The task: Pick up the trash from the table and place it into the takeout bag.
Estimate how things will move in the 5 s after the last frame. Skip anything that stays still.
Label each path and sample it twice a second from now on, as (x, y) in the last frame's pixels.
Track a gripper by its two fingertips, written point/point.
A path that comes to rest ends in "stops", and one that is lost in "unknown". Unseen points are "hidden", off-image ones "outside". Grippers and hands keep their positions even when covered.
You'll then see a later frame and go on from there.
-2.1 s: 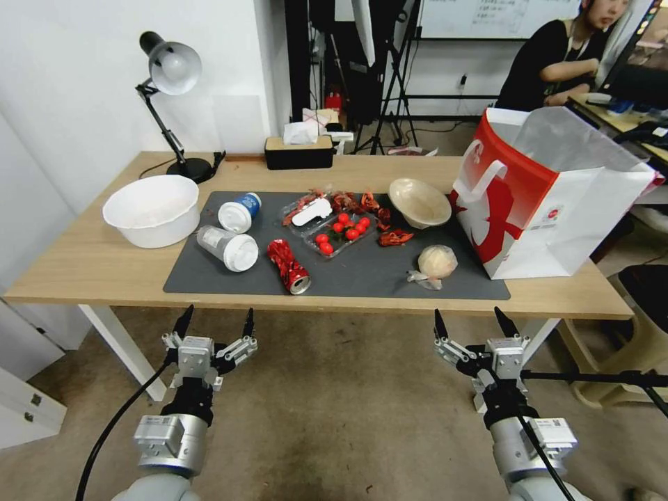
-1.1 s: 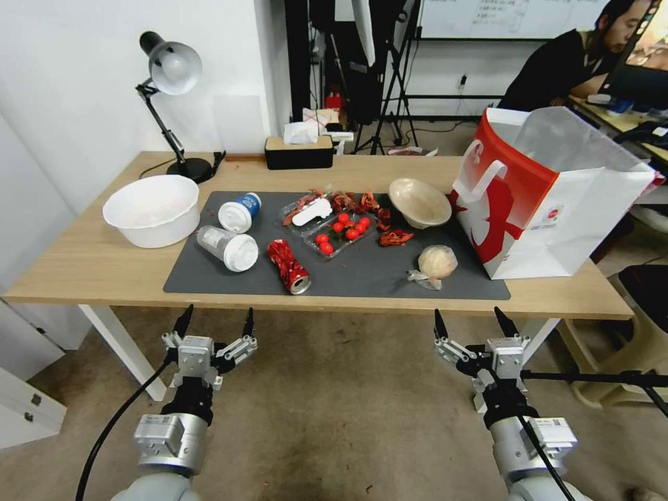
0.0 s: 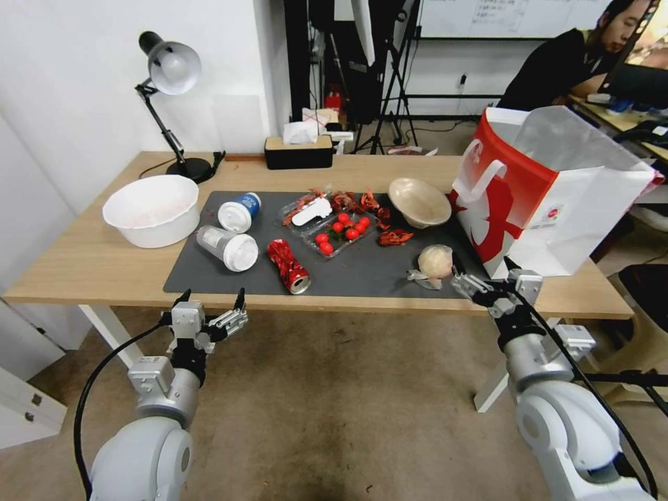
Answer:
bun in clear plastic wrap: (435, 264) (435, 264) (436, 264) (438, 263) (440, 263) (448, 220) (587, 92) (608, 110) (595, 127) hidden hidden
robot's left gripper: (192, 290)/(243, 289) (188, 290)/(240, 289) (184, 291)/(236, 290) (181, 291)/(234, 290) stops
robot's right gripper: (507, 258)/(457, 253) (483, 253)/(439, 248) (463, 256)/(423, 252) (452, 256)/(427, 254) (444, 263)/(439, 262) (448, 226)/(446, 226) (564, 95)/(561, 95) (610, 112)/(607, 111) (615, 127)/(583, 119) (603, 86)/(558, 71) (502, 189)/(448, 202)

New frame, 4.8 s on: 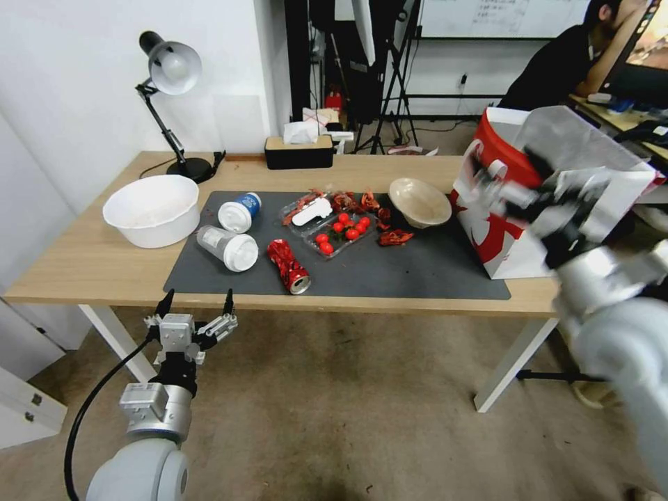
beige bowl: (420, 204) (420, 204) (420, 204) (420, 204) (420, 204) (420, 204) (420, 204) (411, 203) (414, 201) (418, 138) (495, 75)
robot's right gripper: (528, 143)/(479, 148) (492, 241)/(437, 252) (490, 302)/(436, 303) (485, 282)/(436, 275) (464, 246)/(432, 225) (451, 227)/(425, 204) (435, 228)/(414, 207) (429, 225)/(422, 218) (434, 217)/(434, 217) (440, 158)/(440, 158) (528, 89)/(528, 89)

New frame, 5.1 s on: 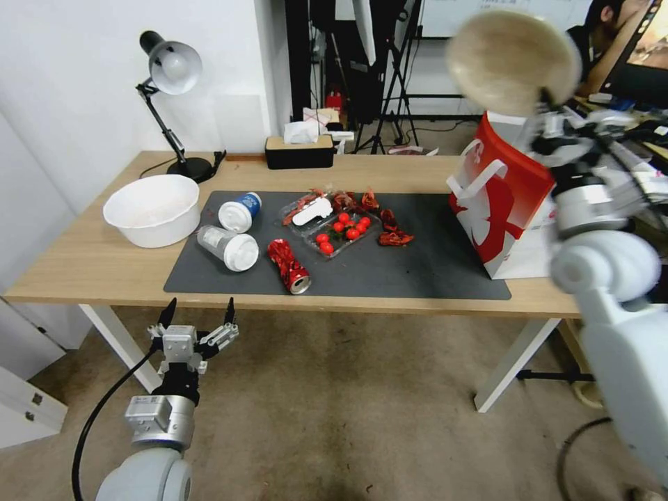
beige bowl: (514, 63) (578, 101) (558, 144) hidden hidden hidden hidden hidden hidden hidden hidden
robot's left gripper: (178, 299)/(232, 299) (180, 300)/(233, 300) (181, 300)/(234, 300) (181, 300)/(234, 300) (181, 301)/(234, 301) (181, 301)/(234, 301) (180, 301)/(232, 301) (235, 297)/(285, 294) (280, 295)/(324, 287) (284, 278)/(326, 271) (278, 273)/(316, 268)
robot's right gripper: (561, 87)/(561, 87) (612, 120)/(609, 119) (632, 104)/(596, 97) (539, 120)/(491, 119) (512, 249)/(456, 252) (491, 304)/(440, 304) (485, 313)/(435, 312) (492, 303)/(441, 302) (493, 301)/(441, 299) stops

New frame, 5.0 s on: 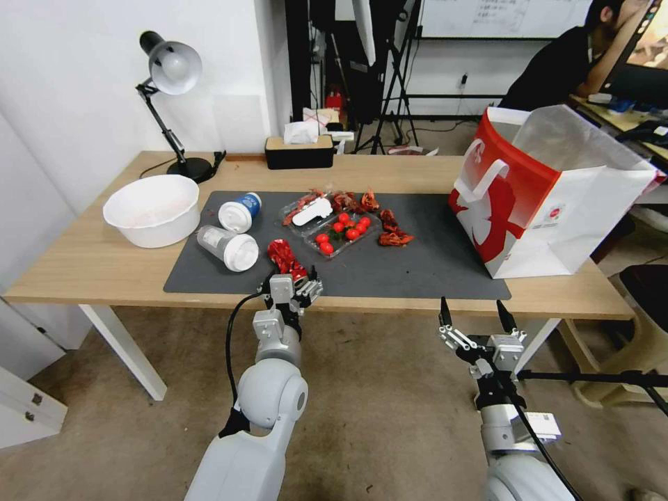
crushed red can: (289, 266) (291, 260) (303, 231) (345, 194) (449, 143) (547, 107) (586, 115) (580, 121) hidden hidden hidden
robot's left gripper: (278, 273)/(316, 268) (281, 272)/(304, 269) (278, 271)/(300, 269) (327, 201)/(350, 209) (421, 152)/(445, 165) (499, 121)/(525, 135) (546, 121)/(574, 135) (532, 128)/(574, 151) (467, 111)/(517, 132) (351, 141)/(394, 154) (273, 178)/(316, 188)
robot's right gripper: (498, 300)/(445, 297) (497, 299)/(445, 296) (495, 299)/(443, 297) (503, 298)/(450, 294) (513, 293)/(459, 289) (511, 295)/(458, 291) (513, 295)/(460, 290) (504, 290)/(451, 286) (506, 288)/(453, 284) (503, 288)/(451, 284) (499, 287)/(447, 284)

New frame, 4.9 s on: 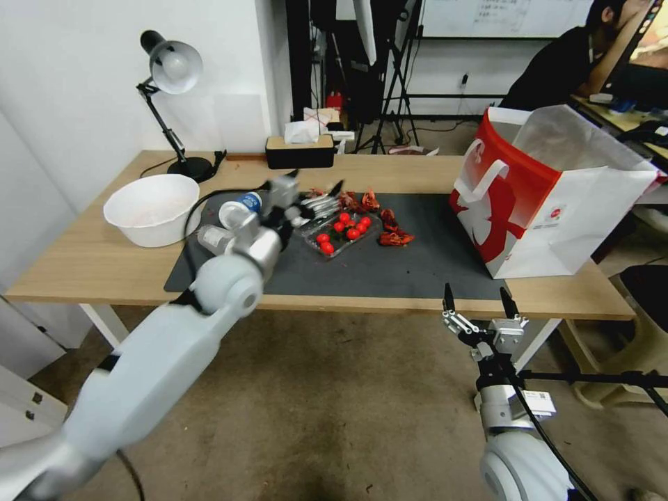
clear plastic cup with white lid: (228, 247) (228, 247) (228, 247) (228, 247) (228, 247) (228, 247) (228, 247) (229, 246) (229, 244) (228, 239) (260, 207)
robot's left gripper: (289, 174)/(332, 184) (231, 219)/(276, 226) (194, 257)/(242, 262) (186, 289)/(235, 294) (188, 293)/(237, 298) (210, 276)/(256, 285) (215, 255)/(258, 264) (217, 250)/(249, 257) (225, 251)/(236, 253) (228, 251)/(232, 252) (250, 222)/(254, 223)
robot's right gripper: (500, 287)/(449, 283) (493, 288)/(442, 285) (491, 289)/(440, 286) (490, 290)/(440, 288) (490, 291)/(439, 288) (487, 289)/(436, 286) (487, 288)/(436, 285) (490, 289)/(439, 285) stops

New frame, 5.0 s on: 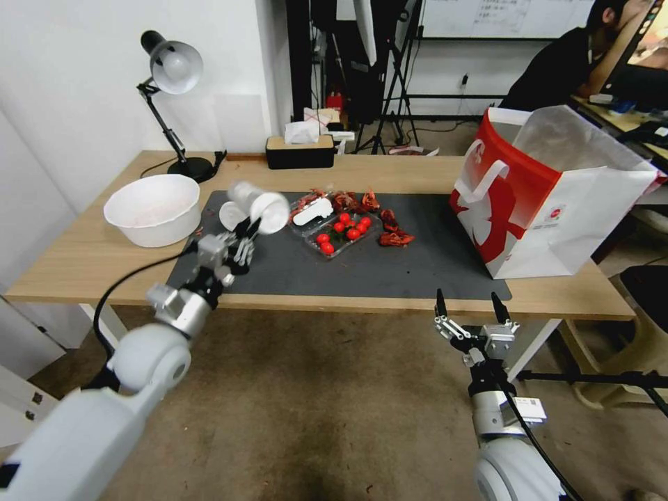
clear plastic cup with white lid: (260, 207) (353, 158) (448, 121) (518, 103) hidden hidden hidden hidden hidden hidden hidden
robot's left gripper: (250, 222)/(254, 223) (340, 167)/(343, 170) (435, 124)/(439, 128) (513, 110)/(517, 113) (547, 130)/(551, 133) (544, 126)/(566, 143) (483, 109)/(525, 137) (375, 126)/(413, 148) (297, 163)/(336, 181) (239, 199)/(283, 214) (204, 225)/(250, 233)

